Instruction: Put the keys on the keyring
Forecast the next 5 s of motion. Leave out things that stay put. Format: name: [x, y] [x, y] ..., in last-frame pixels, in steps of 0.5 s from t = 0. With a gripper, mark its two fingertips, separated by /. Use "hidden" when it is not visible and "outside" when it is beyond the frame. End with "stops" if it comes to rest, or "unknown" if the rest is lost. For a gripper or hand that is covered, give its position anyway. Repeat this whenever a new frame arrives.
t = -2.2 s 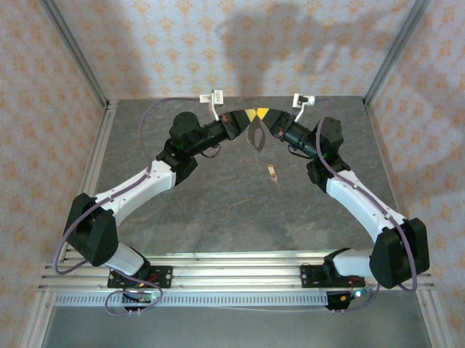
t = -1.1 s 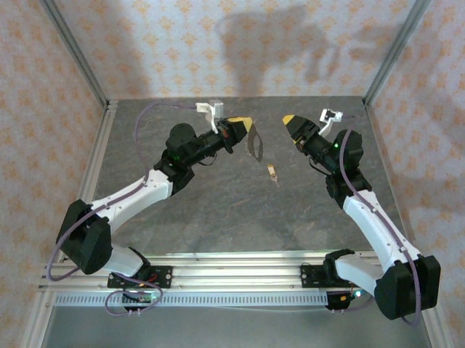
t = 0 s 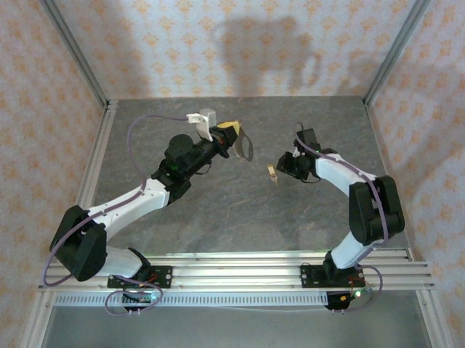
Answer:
metal key holder plate with keyring: [244, 143] [243, 143] [242, 143] [240, 144] [244, 146] [250, 148] [256, 149] stops
key with yellow tag: [273, 175] [273, 175] [273, 175] [273, 175] [275, 148] [273, 140] [269, 136] [263, 135] stops
robot's left gripper: [237, 123]/[237, 123] [233, 122]/[233, 122] [233, 123]/[233, 123] [234, 123]/[234, 123] [238, 126]/[238, 126] [251, 125]/[251, 125] [253, 126]/[254, 126] stops
robot's right gripper: [280, 167]/[287, 170] [273, 172]/[280, 173] [274, 173]/[278, 174] [275, 173]/[275, 173] [282, 138]/[282, 138] [282, 129]/[282, 129] [276, 128]/[276, 128] [267, 126]/[268, 126] [266, 126]/[266, 126] [268, 125]/[268, 125] [265, 129]/[266, 129]

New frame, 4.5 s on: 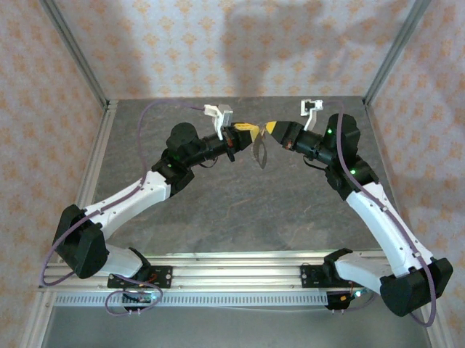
metal key holder plate with keyring: [259, 148] [258, 148] [257, 147] [257, 145] [259, 139] [259, 133] [264, 136] [262, 135] [264, 135] [262, 137] [260, 144]
key with yellow tag: [264, 136] [263, 137] [262, 139] [263, 135] [265, 129] [265, 123] [267, 125] [267, 127] [266, 126] [265, 128] [262, 136]
robot's left gripper: [257, 128]/[257, 128] [257, 127]/[257, 127] [257, 127]/[257, 127] [257, 125]/[257, 125] [257, 118]/[257, 118] [257, 112]/[257, 112] [260, 113]/[260, 113] [260, 113]/[260, 113] [260, 113]/[260, 113] [256, 114]/[260, 115] [221, 109]/[240, 109]
robot's right gripper: [268, 125]/[268, 125] [265, 129]/[265, 129] [265, 132]/[265, 132] [265, 133]/[265, 133] [279, 120]/[283, 123] [279, 107]/[281, 110] [266, 111]/[268, 114] [266, 114]/[266, 114] [266, 114]/[267, 114] [266, 116]/[266, 116] [265, 125]/[265, 125]

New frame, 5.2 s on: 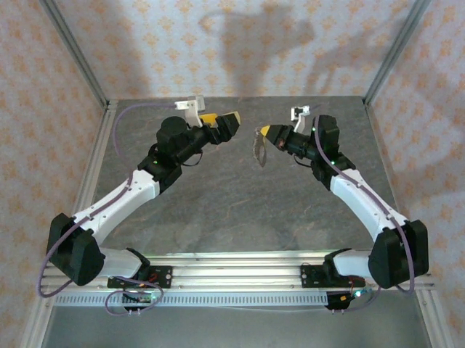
metal key holder plate with keyring: [259, 148] [260, 164] [259, 172] [259, 173] [259, 173] [259, 174] [258, 175] [258, 175] [258, 175] [259, 175] [260, 172]
key with yellow tag: [261, 141] [260, 157] [259, 165] [259, 166] [259, 166] [259, 165] [259, 166] [259, 167] [260, 166] [263, 167] [265, 164]
robot's left gripper: [216, 114]/[237, 114] [222, 129]/[242, 131] [230, 146]/[245, 145] [243, 153]/[251, 152] [251, 157]/[257, 156] [256, 156]/[260, 155] [257, 156]/[261, 156] [257, 157]/[261, 157] [258, 158]/[260, 158] [258, 160]/[258, 160] [259, 152]/[259, 152]
robot's right gripper: [263, 130]/[263, 130] [262, 149]/[262, 149] [261, 155]/[261, 155] [263, 156]/[263, 156] [262, 159]/[262, 159] [262, 159]/[262, 159] [262, 159]/[262, 159] [262, 159]/[262, 159] [262, 159]/[262, 159] [262, 160]/[262, 160] [275, 153]/[281, 155]

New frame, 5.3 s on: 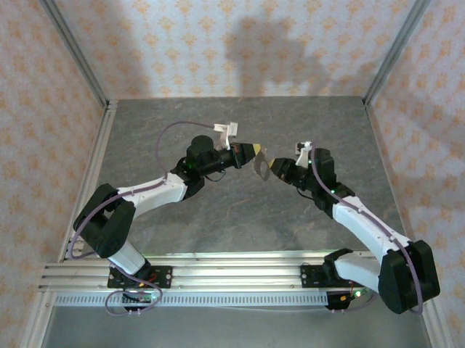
robot's right gripper: [271, 163]/[273, 165] [260, 169]/[263, 170] [270, 156]/[271, 157] [260, 154]/[260, 154] [260, 156]/[260, 156] [279, 158]/[283, 160] [274, 146]/[279, 148] [265, 145]/[268, 147] [268, 147]/[268, 147] [262, 146]/[262, 146] [261, 146]/[261, 146]

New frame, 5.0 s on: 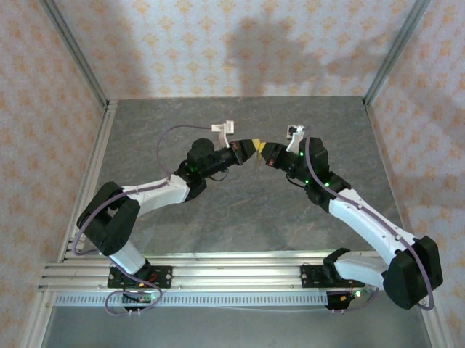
metal key holder plate with keyring: [257, 159] [253, 154] [248, 148] [248, 147] [257, 149] [267, 152] [266, 151] stops
key with yellow tag: [259, 154] [256, 149] [253, 144] [252, 143] [260, 143] [269, 144] stops
robot's left gripper: [259, 142]/[259, 142] [254, 135]/[254, 135] [252, 132]/[252, 132] [251, 131]/[251, 131] [261, 132]/[261, 132] [266, 131]/[266, 131] stops
robot's right gripper: [261, 146]/[261, 146] [260, 140]/[261, 140] [254, 138]/[254, 138] [253, 137]/[254, 137] [279, 132]/[284, 136] [280, 130]/[283, 133] [275, 130]/[277, 132] [273, 128]/[275, 130] [273, 129]/[275, 131] [274, 130]/[276, 133] [274, 131]/[278, 135]

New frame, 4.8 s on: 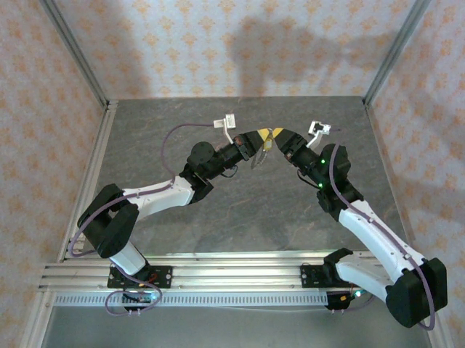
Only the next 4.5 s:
metal key holder plate with keyring: [262, 150] [264, 151] [265, 150] [266, 151] [267, 151] [267, 152] [271, 149] [265, 147] [258, 149] [258, 149]
robot's left gripper: [267, 131]/[267, 131] [267, 131]/[267, 131] [268, 130]/[268, 130] [268, 130]/[268, 130] [268, 130]/[268, 130] [268, 130]/[268, 130] [260, 130]/[265, 129] [237, 119]/[246, 119] [250, 125]/[253, 125] [254, 127]/[257, 128]
robot's right gripper: [274, 131]/[278, 135] [272, 134]/[276, 139] [270, 135]/[273, 139] [274, 131]/[278, 135] [274, 128]/[277, 132] [273, 130]/[273, 130] [279, 129]/[279, 129] [273, 124]/[273, 124] [265, 127]/[265, 127] [263, 127]/[263, 127]

